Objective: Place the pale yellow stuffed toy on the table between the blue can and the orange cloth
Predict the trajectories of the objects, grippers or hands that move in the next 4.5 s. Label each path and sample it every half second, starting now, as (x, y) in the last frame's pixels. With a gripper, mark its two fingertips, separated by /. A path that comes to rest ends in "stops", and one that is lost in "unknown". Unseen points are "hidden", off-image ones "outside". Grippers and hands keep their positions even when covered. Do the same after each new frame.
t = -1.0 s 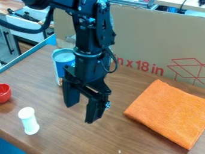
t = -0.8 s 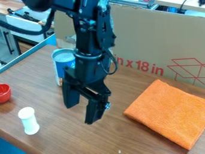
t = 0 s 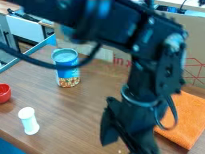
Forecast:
pale yellow stuffed toy: hidden hidden hidden hidden hidden (112, 89) (103, 86) (99, 90) (93, 91) (91, 91)
black robot gripper: (110, 143)/(138, 153) outside outside outside outside (102, 96)/(113, 101) (96, 91)/(104, 95) (91, 94)/(100, 99) (83, 93)/(97, 99) (79, 79)/(97, 88)

